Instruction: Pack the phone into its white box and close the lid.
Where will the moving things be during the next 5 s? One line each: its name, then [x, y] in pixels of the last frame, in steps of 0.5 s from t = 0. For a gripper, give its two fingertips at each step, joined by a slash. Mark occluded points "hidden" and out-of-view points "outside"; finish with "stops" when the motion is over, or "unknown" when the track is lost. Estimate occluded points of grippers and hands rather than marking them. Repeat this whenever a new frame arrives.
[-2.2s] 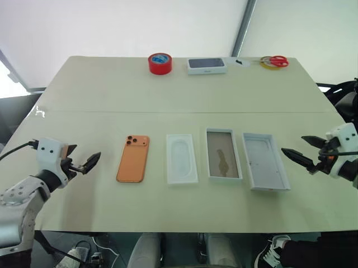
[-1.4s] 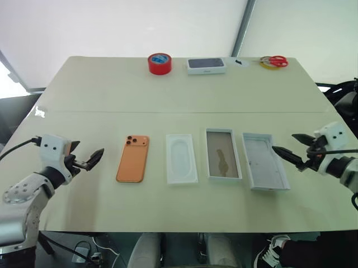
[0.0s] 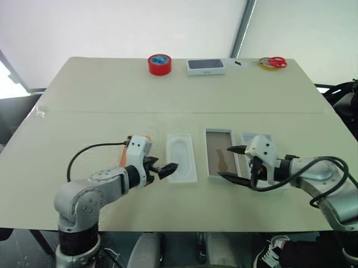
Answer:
white insert tray: [182, 158] [180, 156] [173, 152] [164, 147] [154, 141] [144, 134] [155, 134] [179, 140] [185, 147] [188, 148] [188, 148]
white box base: [223, 155] [223, 155] [223, 155] [223, 156] [210, 154] [193, 152] [186, 151] stops
left gripper: [178, 164]/[159, 159] [174, 158]/[165, 160] [162, 150]/[162, 155] [153, 143]/[152, 148] [142, 138]/[141, 143] [131, 132]/[130, 136] [143, 131]/[142, 136] [167, 137]/[167, 142] [175, 140]/[170, 145] [176, 139]/[161, 141] [159, 156]/[144, 148]
right gripper: [218, 173]/[227, 149] [216, 179]/[223, 154] [214, 185]/[218, 159] [220, 182]/[222, 173] [209, 181]/[210, 176] [192, 181]/[194, 176] [190, 174]/[193, 152] [206, 157]/[212, 136] [208, 155]/[214, 135] [205, 154]/[211, 135] [191, 144]/[194, 134]

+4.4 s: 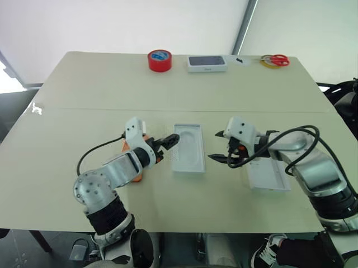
white insert tray: [189, 148] [188, 148] [187, 147] [186, 144] stops
white box base: [189, 150] [188, 149] [187, 149] [186, 146] [185, 144] stops
white box lid with orange phone picture: [265, 162] [264, 161] [263, 160] [261, 159] [259, 158] stops
left gripper: [180, 136]/[165, 140] [163, 153]/[147, 147] [146, 170]/[129, 154] [149, 173]/[133, 156] [151, 175]/[135, 158] [152, 176]/[136, 158] [152, 179]/[136, 161] [151, 176]/[134, 159] [149, 170]/[130, 155] [116, 155]/[97, 157] [126, 156]/[108, 160]
right gripper: [208, 156]/[215, 135] [194, 146]/[197, 134] [180, 136]/[180, 133] [180, 137]/[181, 135] [182, 138]/[182, 136] [184, 142]/[185, 140] [193, 155]/[193, 153] [190, 156]/[190, 154] [184, 153]/[184, 151] [158, 157]/[158, 155] [147, 160]/[147, 158]

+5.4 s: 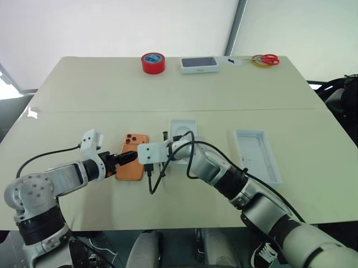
orange phone: [133, 157] [133, 157] [133, 157] [134, 153] [136, 138] [185, 131] [194, 138] [192, 140] [190, 141] [191, 142] [196, 145]
white box base: [184, 143] [184, 143] [184, 143] [185, 144] [189, 144] [189, 144] [191, 143] [190, 143] [190, 144] [191, 144] [196, 147]
white box lid with orange phone picture: [257, 157] [257, 157] [257, 157] [258, 158] [263, 159] [265, 160] stops
left gripper: [138, 154]/[120, 159] [139, 153]/[126, 158] [138, 154]/[130, 157] [133, 151]/[129, 154] [132, 137]/[129, 140] [181, 129]/[178, 132] [191, 136]/[187, 139] [189, 133]/[183, 137] [184, 129]/[177, 135] [181, 135]/[177, 138] [181, 140]/[181, 142]
right gripper: [147, 161]/[147, 159] [147, 161]/[147, 159] [147, 162]/[147, 160] [150, 157]/[150, 155] [166, 131]/[166, 130] [219, 140]/[219, 138] [229, 142]/[229, 141] [227, 142]/[228, 141] [223, 143]/[223, 142] [213, 143]/[214, 141] [210, 145]/[210, 143]

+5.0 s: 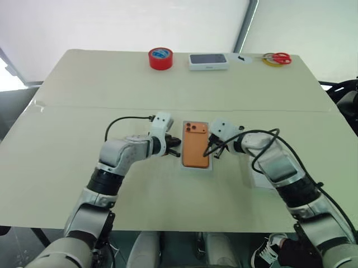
orange phone: [196, 145] [224, 161] [229, 164] [229, 164] [229, 164] [227, 163] [227, 163] [226, 162] stops
white box base: [196, 147] [224, 163] [229, 166] [229, 166] [229, 166] [228, 165] [228, 165] [226, 164] stops
white box lid with orange phone picture: [266, 161] [269, 161] [274, 163] [274, 163] [274, 163] [273, 163] [268, 142] [229, 131] [184, 146] [198, 149] [190, 150]
left gripper: [181, 140]/[181, 142] [206, 158]/[205, 160] [211, 160]/[210, 162] [202, 154]/[202, 156] [191, 157]/[191, 159] [195, 164]/[194, 166] [190, 160]/[189, 161] [175, 146]/[174, 148] [172, 142]/[171, 144] [173, 142]/[172, 143] [178, 143]/[177, 144]
right gripper: [210, 145]/[210, 143] [236, 158]/[237, 156] [242, 160]/[242, 159] [248, 157]/[251, 154] [250, 160]/[263, 152] [250, 160]/[256, 158] [250, 140]/[254, 140] [218, 123]/[220, 124] [175, 131]/[177, 133] [186, 135]/[188, 137] [179, 138]/[181, 140]

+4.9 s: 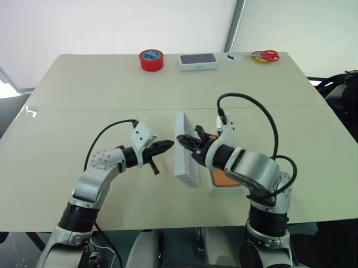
orange phone: [224, 161] [224, 161] [227, 162] [230, 164] [231, 164] [231, 164] [231, 164] hidden hidden hidden hidden
white box base: [224, 164] [224, 164] [228, 164] [231, 165] [232, 166] [232, 166] [232, 166] [232, 166] [233, 167] hidden hidden
white box lid with orange phone picture: [187, 150] [199, 153] [215, 155] [216, 157] [221, 158] [218, 159] [215, 159] [223, 160] [230, 162] [235, 163] [234, 164]
left gripper: [175, 142]/[174, 143] [191, 146]/[191, 147] [210, 146]/[210, 147] [211, 142]/[211, 144] [228, 143]/[228, 145] [209, 149]/[208, 151] [196, 155]/[196, 156] [204, 157]/[204, 159] [212, 160]/[212, 162] [218, 163]/[218, 164] [215, 159]/[214, 161]
right gripper: [176, 137]/[178, 140] [189, 142]/[192, 144] [238, 135]/[240, 136] [246, 133]/[247, 133] [252, 136]/[253, 135] [246, 145]/[247, 144] [239, 154]/[239, 152] [244, 156]/[244, 155] [248, 158]/[249, 157] [251, 162]/[252, 160] [250, 163]/[251, 161]

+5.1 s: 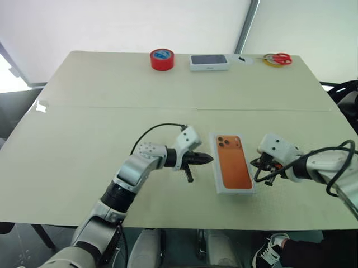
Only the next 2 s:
left gripper: [214, 158]/[213, 160] [219, 147]/[218, 148] [208, 138]/[208, 140] [128, 123]/[129, 125] [113, 134]/[114, 135]
right gripper: [250, 163]/[251, 161] [248, 178]/[248, 176] [245, 166]/[246, 164] [244, 120]/[245, 119] [243, 125]/[244, 124]

